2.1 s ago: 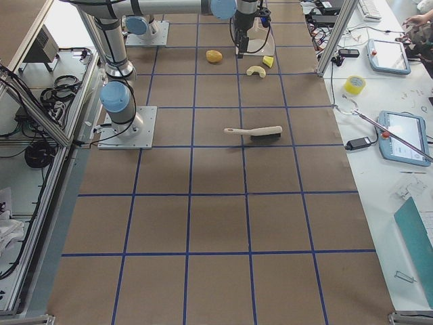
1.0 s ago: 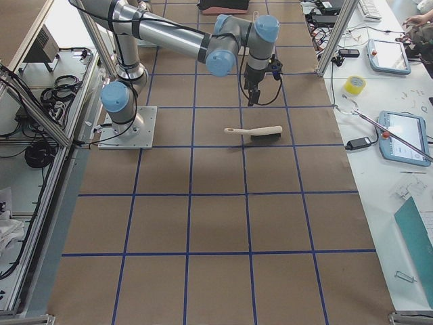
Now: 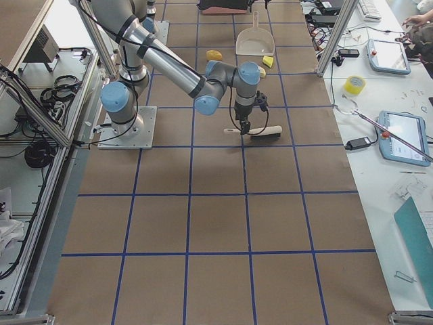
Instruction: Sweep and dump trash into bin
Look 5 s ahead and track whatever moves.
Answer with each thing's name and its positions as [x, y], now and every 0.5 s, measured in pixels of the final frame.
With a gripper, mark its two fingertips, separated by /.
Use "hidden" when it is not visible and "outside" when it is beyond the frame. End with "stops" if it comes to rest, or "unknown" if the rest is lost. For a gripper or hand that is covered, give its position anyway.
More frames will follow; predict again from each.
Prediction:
cream hand brush with black bristles: [258, 133] [258, 133] [257, 132] [257, 131] [257, 129] [258, 113] [260, 97] [261, 85] [261, 80] [262, 75] [261, 67]
robot's left gripper: [265, 11]/[251, 14] [267, 22]/[253, 23] [265, 22]/[251, 22] [263, 22]/[252, 23] [260, 24]/[251, 24] stops
robot's right gripper: [238, 120]/[243, 134] [237, 125]/[241, 138] [235, 128]/[239, 140] [236, 131]/[238, 138] [237, 132]/[238, 136] [240, 118]/[241, 122] [240, 91]/[240, 94] [240, 77]/[240, 81] [243, 69]/[243, 72] [243, 70]/[243, 73] [245, 60]/[244, 64]

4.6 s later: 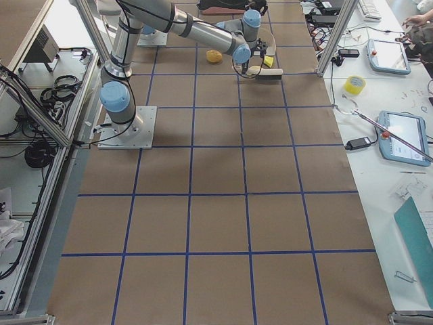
cream hand brush with black bristles: [262, 74] [261, 66] [261, 57] [259, 52] [257, 47] [252, 45] [240, 53] [228, 60] [217, 64] [210, 57] [211, 51]
beige dustpan: [257, 41] [257, 41] [257, 41] [257, 40] [257, 40] [254, 39] [243, 37] [233, 35] [223, 34] [217, 39] [217, 40]
yellow sponge piece: [268, 61] [266, 56] [265, 51] hidden hidden hidden hidden hidden [226, 36] [220, 41] [219, 40]
pale curved pastry piece: [255, 70] [253, 65] [251, 61] [249, 57] [248, 53] [245, 50] [234, 47] [223, 44] [214, 43] [210, 47] [211, 48]
robot's left gripper: [258, 24]/[253, 24] [258, 23]/[253, 23] [258, 23]/[253, 23] [258, 23]/[253, 23] [258, 23]/[253, 23] [256, 19]/[251, 20] [245, 16]/[240, 16] [233, 14]/[228, 14] [225, 18]/[220, 18] [220, 22]/[216, 22] [220, 24]/[215, 23]
robot's right gripper: [243, 69]/[243, 73] [244, 59]/[244, 62] [242, 50]/[241, 53] [237, 43]/[236, 46] [236, 37]/[235, 40] [237, 39]/[236, 43] [231, 47]/[231, 50] [210, 57]/[209, 60] [198, 58]/[197, 61] [191, 51]/[191, 55] [194, 46]/[193, 50]

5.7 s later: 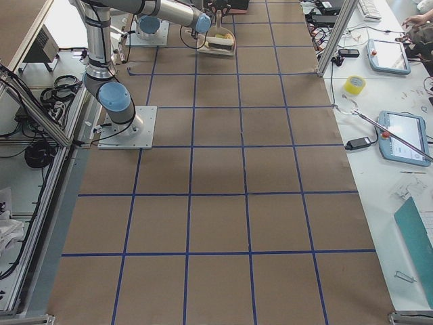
cream hand brush with black bristles: [215, 43] [229, 50] [243, 63] [260, 88] [269, 109] [268, 123] [267, 135] [266, 135] stops
beige dustpan: [217, 41] [221, 38] [225, 30] [232, 14] [235, 4] hidden hidden hidden hidden hidden hidden
yellow sponge piece: [219, 38] [223, 37] [227, 31] [232, 13] [235, 3] hidden hidden hidden hidden hidden hidden
pale curved pastry piece: [212, 47] [214, 45] [218, 37] [224, 19] [227, 7] hidden hidden hidden hidden hidden hidden
orange-brown bread roll: [228, 38] [232, 39] [236, 33] [242, 15] [246, 3] hidden hidden hidden hidden hidden hidden
robot's left gripper: [221, 24]/[216, 23] [224, 22]/[219, 22] [228, 18]/[223, 18] [232, 3]/[228, 4] outside outside outside outside outside outside outside
robot's right gripper: [197, 36]/[196, 39] [206, 43]/[206, 47] [225, 59]/[225, 63] [244, 87]/[245, 91] [251, 119]/[252, 123] [248, 130]/[249, 135] [246, 131]/[246, 135] stops

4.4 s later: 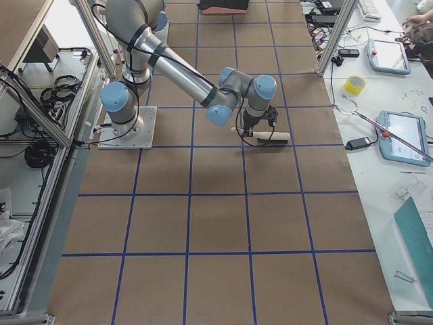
beige dustpan: hidden hidden [267, 0] [266, 7] [265, 20] [264, 34] [262, 36] [260, 39] stops
robot's left gripper: outside outside outside outside [269, 9]/[264, 11] [261, 20]/[257, 21] [260, 25]/[255, 25] [259, 25]/[254, 25] [259, 25]/[253, 25] [264, 16]/[250, 17] outside
robot's right gripper: [244, 132]/[244, 137] [244, 133]/[244, 137] [244, 132]/[244, 138] [245, 129]/[245, 141] [251, 119]/[252, 135] [248, 88]/[249, 104] [239, 52]/[240, 67] [233, 45]/[234, 59] [230, 47]/[231, 61] [231, 48]/[233, 62] [238, 49]/[240, 62]

